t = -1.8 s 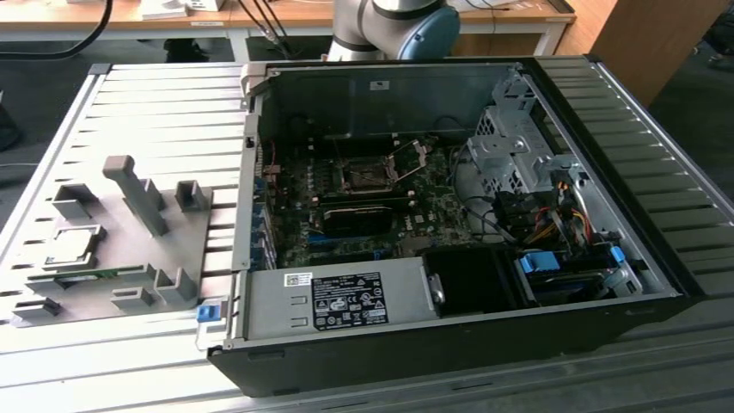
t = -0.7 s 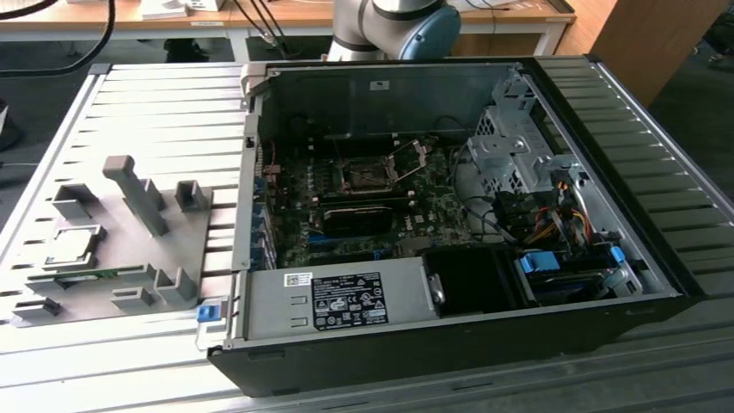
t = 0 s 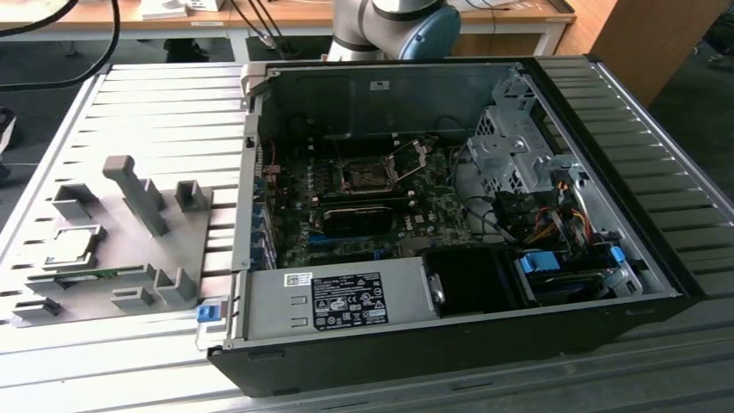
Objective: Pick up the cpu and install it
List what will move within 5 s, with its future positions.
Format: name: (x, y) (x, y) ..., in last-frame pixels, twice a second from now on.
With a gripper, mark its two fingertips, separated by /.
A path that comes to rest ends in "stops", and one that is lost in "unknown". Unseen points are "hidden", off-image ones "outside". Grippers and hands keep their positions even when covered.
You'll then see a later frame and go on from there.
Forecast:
gripper: (6, 206)/(5, 206) (15, 207)/(1, 208) (24, 208)/outside (33, 210)/outside (35, 213)/outside (37, 214)/outside (40, 216)/outside (41, 217)/outside (43, 219)/outside stops

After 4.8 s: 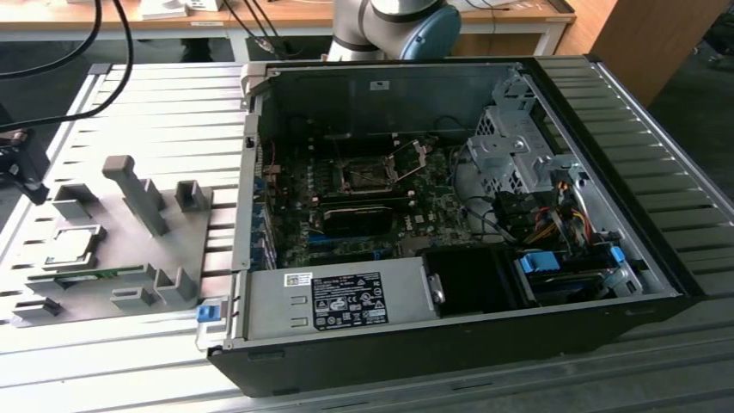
gripper: (46, 221)/(1, 223) (48, 223)/(3, 225) (49, 224)/(5, 226) (51, 225)/(6, 227) (52, 227)/(8, 229) (54, 229)/(10, 232) (58, 234)/(15, 236) (64, 237)/(22, 239) stops

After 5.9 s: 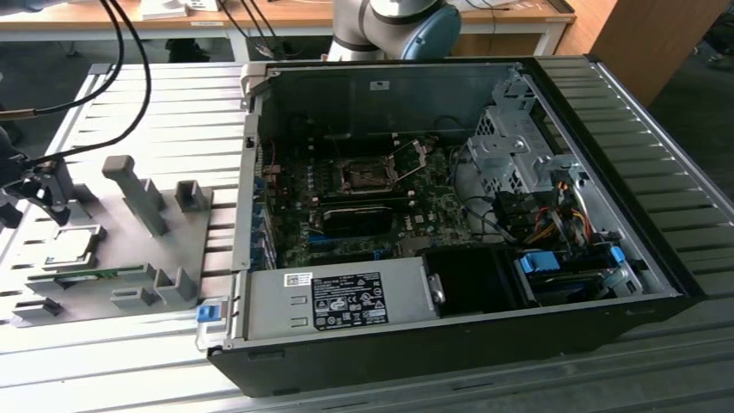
gripper: (69, 240)/(26, 245) (70, 241)/(27, 246) (71, 242)/(28, 247) (72, 244)/(30, 248) (73, 244)/(30, 249) (74, 245)/(32, 250) (76, 248)/(34, 252) stops

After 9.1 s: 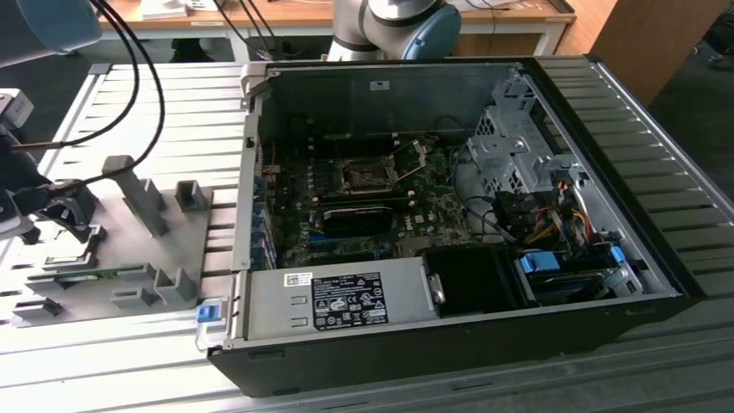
gripper: (90, 257)/(45, 261) (91, 258)/(45, 261) (91, 258)/(46, 262) (92, 259)/(46, 262) (93, 260)/(48, 264) (94, 262)/(49, 265) (95, 263)/(51, 266) (97, 264)/(53, 267) (97, 265)/(54, 269) (95, 266)/(58, 269) (94, 266)/(60, 269)

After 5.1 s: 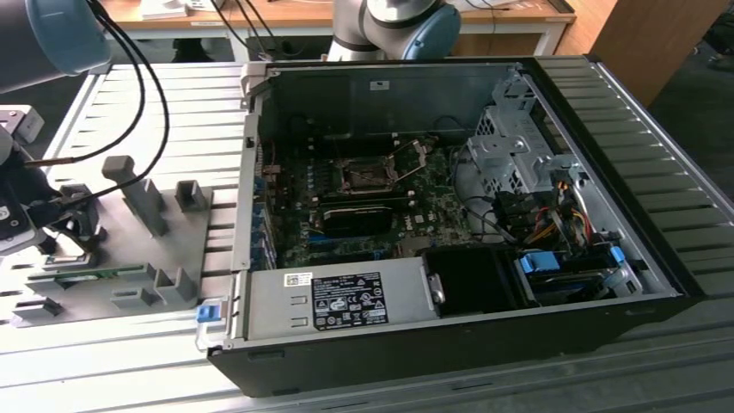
silver square CPU: (71, 245) (71, 245) (71, 245) (71, 245) (71, 245) (69, 244) (64, 239) (60, 236) (56, 233) (53, 231) (51, 229)
gripper: (94, 266)/(60, 269) (94, 266)/(60, 269) (96, 266)/(57, 269) (97, 265)/(57, 269) (95, 266)/(61, 269) (94, 265)/(60, 268) (90, 261)/(55, 264) (83, 255)/(48, 259) (82, 254)/(46, 258) (80, 252)/(44, 255) (77, 249)/(41, 253)

